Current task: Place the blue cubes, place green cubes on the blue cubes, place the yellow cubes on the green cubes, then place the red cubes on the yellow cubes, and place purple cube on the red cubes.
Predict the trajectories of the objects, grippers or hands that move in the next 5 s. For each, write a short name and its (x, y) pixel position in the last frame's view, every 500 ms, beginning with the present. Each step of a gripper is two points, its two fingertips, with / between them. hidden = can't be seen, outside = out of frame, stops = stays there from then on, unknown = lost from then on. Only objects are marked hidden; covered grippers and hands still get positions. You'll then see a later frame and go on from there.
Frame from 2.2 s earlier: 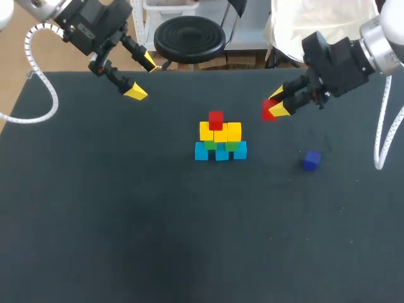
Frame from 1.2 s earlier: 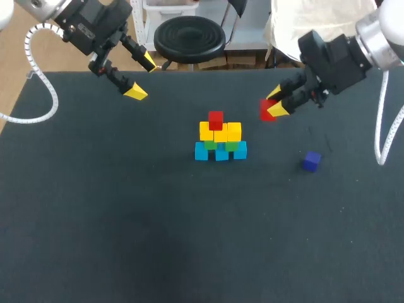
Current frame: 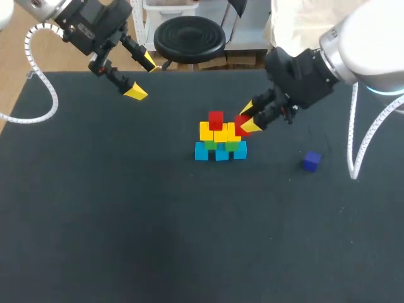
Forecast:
red cube: (242, 126) (239, 127) (237, 127) (235, 125) (235, 124) (235, 122) (235, 122) (234, 123) stops
robot's right gripper: (244, 128)/(244, 118) (240, 129)/(240, 120) (239, 130)/(238, 120) (237, 127)/(236, 118) (236, 125)/(235, 116) (238, 124)/(237, 115) (238, 123)/(238, 115) (235, 125)/(235, 117) stops

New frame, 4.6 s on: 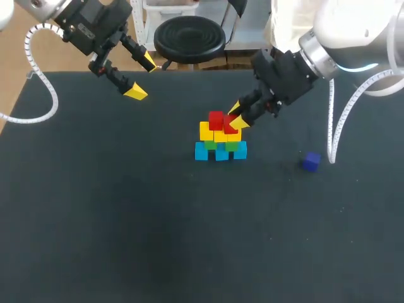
robot's right gripper: (233, 126)/(231, 117) (234, 126)/(233, 117) (234, 125)/(233, 116) (234, 125)/(233, 117) (233, 124)/(233, 116) (233, 123)/(233, 115) (233, 123)/(232, 115) (233, 127)/(233, 110) (243, 127)/(242, 104) (246, 126)/(245, 119) (244, 125)/(244, 124)

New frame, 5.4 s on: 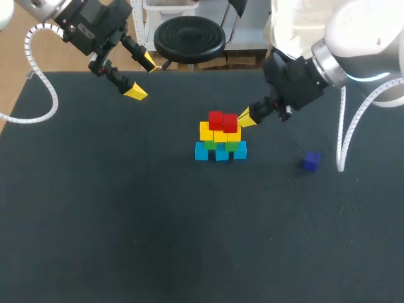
robot's right gripper: (241, 123)/(241, 123) (243, 120)/(243, 120) (267, 123)/(266, 114) (286, 134)/(288, 110) (304, 151)/(309, 128) (329, 182)/(334, 159) (321, 181)/(326, 157) (325, 172)/(334, 149) (314, 170)/(324, 147) (312, 167)/(322, 145) (308, 163)/(313, 147)

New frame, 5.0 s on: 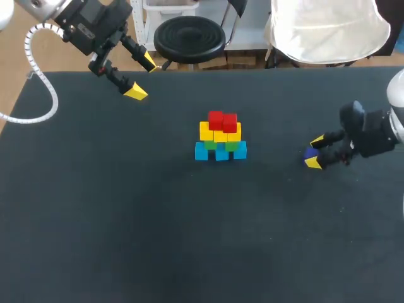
purple cube: (311, 157) (314, 150) (306, 137) (296, 126) (296, 126) (285, 115) (261, 109) (256, 108) (253, 109) (243, 115) (234, 120)
robot's right gripper: (308, 163)/(313, 147) (312, 158)/(314, 149) (309, 140)/(309, 131) (295, 132)/(295, 123) (296, 132)/(296, 123) (287, 123)/(287, 113) (262, 115)/(264, 105) (256, 115)/(257, 105) (254, 117)/(255, 107) (228, 123)/(233, 114) (228, 124)/(232, 114)

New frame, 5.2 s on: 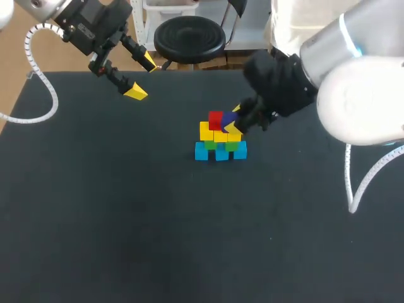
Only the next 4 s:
purple cube: (230, 122) (229, 121) (229, 119) (228, 118) (228, 116) (228, 115) stops
robot's right gripper: (229, 129)/(232, 119) (230, 128)/(233, 118) (226, 126)/(229, 117) (228, 124)/(231, 114) (224, 122)/(227, 112) stops

